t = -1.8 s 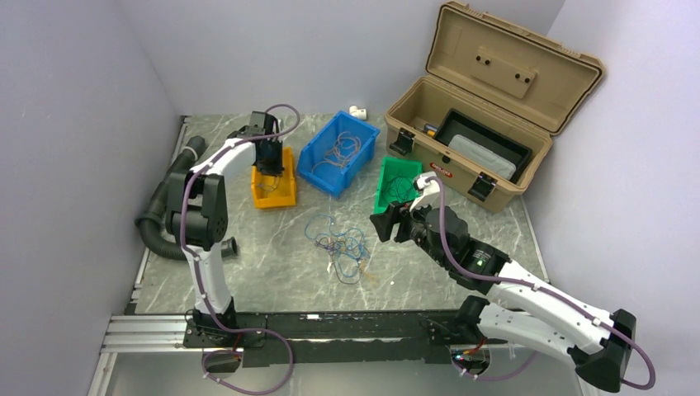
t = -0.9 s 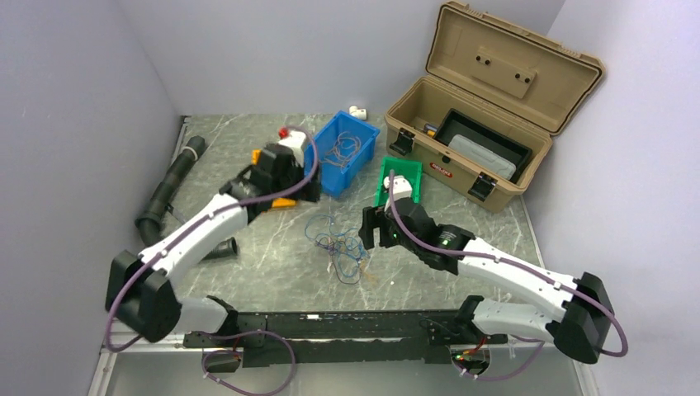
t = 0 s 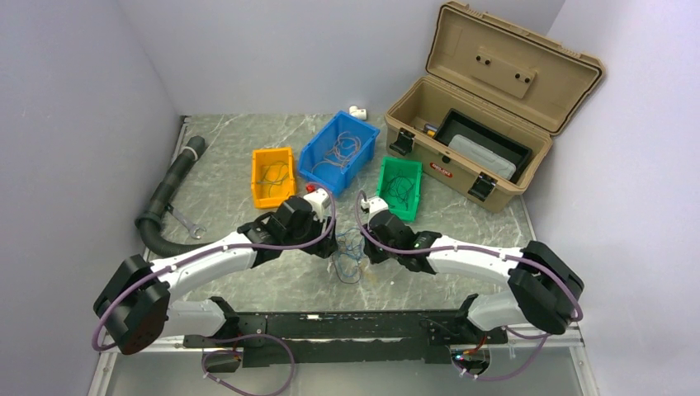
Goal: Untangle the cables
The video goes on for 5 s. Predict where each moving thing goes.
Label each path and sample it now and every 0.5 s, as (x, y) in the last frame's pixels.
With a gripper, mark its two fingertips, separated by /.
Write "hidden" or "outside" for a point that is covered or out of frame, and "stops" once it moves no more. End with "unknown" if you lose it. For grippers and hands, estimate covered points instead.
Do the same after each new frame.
blue cable: (342, 246) (363, 233) (400, 215) (392, 230) (378, 231) (380, 242) (372, 242) (367, 229) (362, 241) (358, 253) (351, 245)
blue cable: (349, 256) (366, 238) (400, 220) (392, 235) (378, 239) (379, 255) (370, 249) (367, 233) (359, 253) (357, 268) (352, 260)
dark purple cable: (345, 248) (360, 239) (396, 221) (379, 237) (370, 247) (376, 261) (362, 253) (362, 231) (353, 259) (348, 269) (344, 262)
orange cable: (353, 258) (371, 243) (392, 220) (378, 232) (374, 241) (377, 263) (365, 255) (366, 228) (359, 254) (352, 266) (345, 262)
robot's left gripper: (320, 239)/(337, 247) (338, 248)/(338, 248) (336, 237)/(349, 249) (337, 204)/(352, 224) (326, 195)/(343, 220) (347, 199)/(355, 226) (374, 222)/(374, 222) (365, 212)/(365, 212) (360, 219)/(360, 219) (360, 225)/(360, 225) (355, 219)/(355, 219)
robot's right gripper: (365, 250)/(366, 249) (375, 202)/(376, 202) (407, 168)/(408, 168) (395, 182)/(396, 182) (386, 191)/(386, 191) (379, 201)/(379, 201) (374, 201)/(375, 201) (378, 206)/(381, 206) (375, 225)/(397, 222) (361, 259)/(378, 247) (347, 262)/(363, 251)

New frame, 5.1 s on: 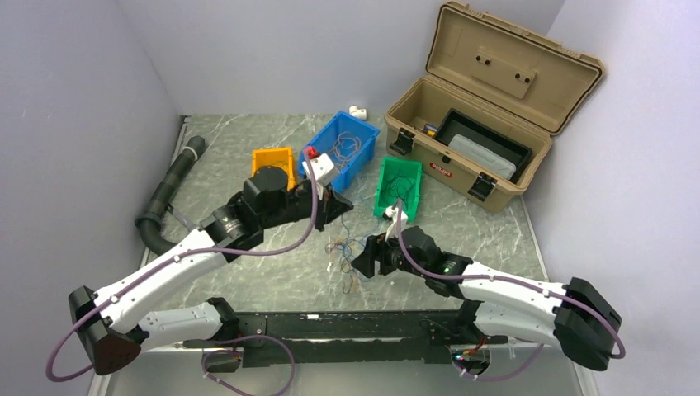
blue cable: (349, 243) (342, 229) (335, 225) (329, 223) (304, 217) (300, 216) (297, 215) (291, 210) (255, 186) (218, 152) (253, 139)
blue cable: (351, 257) (367, 256) (362, 259) (356, 260) (362, 244) (360, 244) (359, 246) (368, 251) (395, 253) (413, 252) (413, 254)
dark purple cable: (343, 259) (352, 260) (352, 261) (353, 261) (356, 249) (355, 249) (354, 250) (356, 250) (370, 243) (386, 240) (386, 240)
orange cable: (343, 260) (367, 265) (368, 268) (368, 269) (373, 258) (369, 256) (366, 257) (374, 260) (400, 256) (423, 249) (423, 251)
robot's left gripper: (352, 205)/(352, 205) (310, 159)/(310, 159) (316, 167)/(316, 167) (307, 169)/(307, 169) (232, 157)/(232, 157) (226, 154)/(226, 154) (245, 153)/(245, 153) (243, 154)/(243, 154) (204, 152)/(204, 152) (202, 148)/(202, 148) (243, 137)/(243, 137)
robot's right gripper: (352, 262)/(369, 254) (382, 253)/(398, 252) (377, 256)/(400, 249) (356, 267)/(372, 261) (402, 248)/(405, 249) (407, 234)/(425, 239) (364, 247)/(387, 242) (347, 245)/(371, 239) (402, 239)/(418, 243) (420, 236)/(437, 243) (407, 224)/(432, 229)

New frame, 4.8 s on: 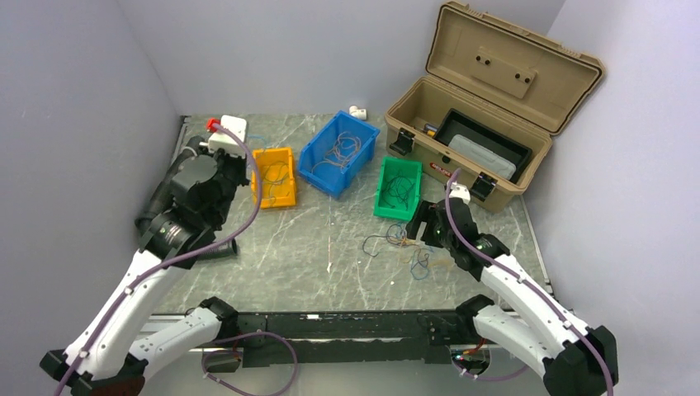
blue cable: (250, 149) (257, 118) (255, 116) (272, 127) (281, 163) (275, 178) (273, 181) (272, 178) stops
blue cable: (413, 254) (413, 254) (413, 254) (413, 254) (413, 254) (413, 254) (413, 254) (411, 257) (392, 276) (374, 278) (372, 279)
dark purple cable: (386, 240) (386, 240) (386, 240) (386, 240) (386, 240) (386, 240) (386, 240) (385, 241) (375, 247) (367, 257) (373, 258)
orange cable: (423, 251) (423, 251) (423, 251) (423, 251) (423, 251) (423, 251) (423, 251) (420, 254) (396, 278) (374, 281) (373, 282)
robot's left gripper: (237, 145)/(237, 145) (238, 107)/(238, 107) (239, 98)/(239, 98) (256, 119)/(256, 119) (274, 147)/(274, 147) (272, 166)/(272, 166) (260, 181)/(276, 183) (249, 161)/(279, 163) (292, 188)/(320, 197) (329, 216)/(351, 229) (362, 243)/(384, 256)
robot's right gripper: (408, 226)/(434, 232) (406, 221)/(432, 225) (405, 219)/(431, 223) (405, 219)/(431, 223) (406, 219)/(432, 223) (407, 221)/(433, 225) (405, 226)/(430, 231) (410, 238)/(430, 243) (386, 259)/(388, 259) (372, 243)/(395, 243) (399, 258)/(412, 262)

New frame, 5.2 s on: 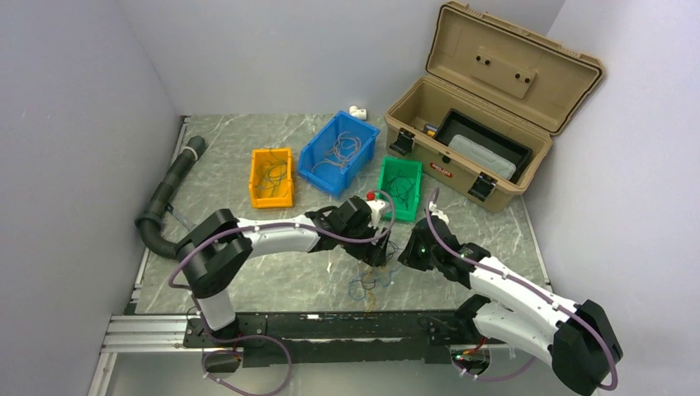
blue cable: (371, 279) (379, 264) (402, 214) (390, 193) (372, 183) (390, 184) (433, 192) (400, 206) (386, 212) (373, 217) (361, 219)
orange cable: (372, 282) (374, 281) (388, 280) stops
robot's left gripper: (365, 252)/(385, 263) (372, 256)/(385, 263) (374, 257)/(386, 263) (364, 251)/(381, 260) (328, 190)/(355, 201) (271, 181)/(302, 185) (258, 186)/(286, 187) (312, 173)/(335, 196) (340, 160)/(360, 189) (363, 175)/(373, 206) (368, 185)/(374, 201)
robot's right gripper: (400, 258)/(402, 258) (397, 227)/(397, 227) (418, 174)/(419, 174) (460, 127)/(460, 127) (436, 147)/(436, 147) (423, 161)/(424, 161) (441, 168)/(441, 168) (398, 177)/(398, 177) (370, 188)/(370, 187) (363, 188)/(363, 188) (362, 183)/(362, 183)

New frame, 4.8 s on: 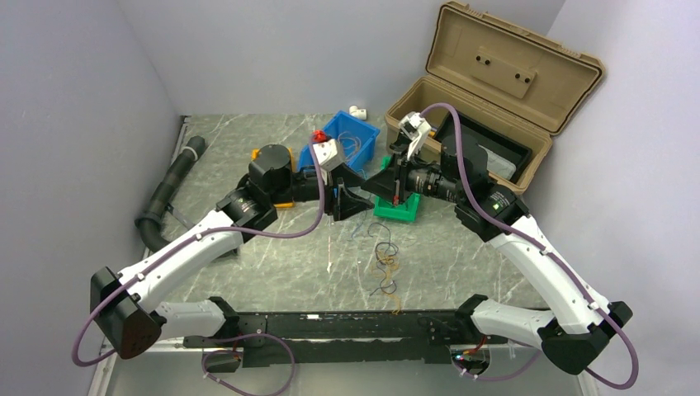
blue cable: (364, 221) (353, 214) (326, 206) (290, 188) (270, 180) stops
robot's left gripper: (368, 183)/(374, 204) (370, 190)/(370, 190) (337, 185)/(337, 185) (290, 171)/(290, 171) (271, 153)/(271, 153) (274, 146)/(274, 146) (280, 180)/(280, 180) (275, 182)/(283, 183) (263, 168)/(286, 169) (304, 196)/(326, 204) (346, 222)/(365, 233)
robot's right gripper: (362, 184)/(362, 184) (360, 183)/(367, 179) (378, 179)/(401, 173) (386, 188)/(409, 183) (388, 189)/(411, 183) (388, 190)/(411, 185) (388, 192)/(411, 187) (391, 194)/(414, 190) (389, 229)/(415, 229) (391, 249)/(411, 250) (382, 267)/(396, 269)

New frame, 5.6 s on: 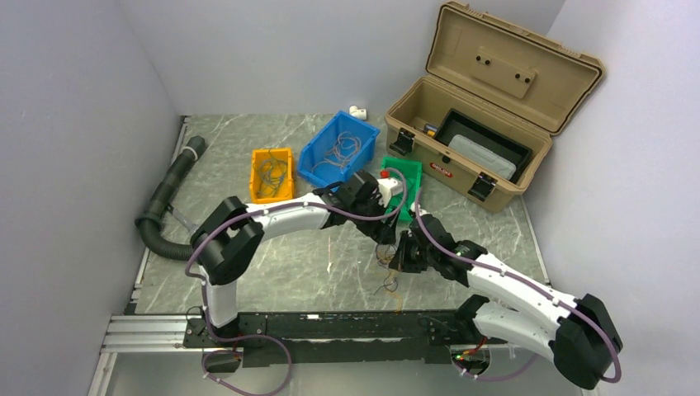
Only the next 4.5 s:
dark purple cable: (385, 259) (369, 246) (352, 232) (348, 223) (353, 217) (365, 206) (379, 201) (392, 196) stops
orange cable: (390, 278) (402, 265) (414, 253) (426, 245) (439, 240) (448, 237) (454, 235) (461, 232) (456, 231) (435, 230)
robot's left gripper: (378, 229)/(394, 242) (381, 245)/(392, 253) (349, 235)/(349, 235) (294, 216)/(294, 216) (301, 201)/(301, 201) (354, 180)/(354, 180) (393, 154)/(393, 154) (393, 171)/(393, 171) (388, 180)/(397, 185) (365, 166)/(381, 175)
robot's right gripper: (390, 265)/(391, 265) (393, 264)/(393, 264) (425, 245)/(425, 245) (470, 233)/(471, 233) (466, 226)/(466, 227) (468, 224)/(468, 224) (479, 218)/(479, 219) (485, 218)/(485, 218) (479, 218)/(480, 218) (449, 213)/(450, 213)

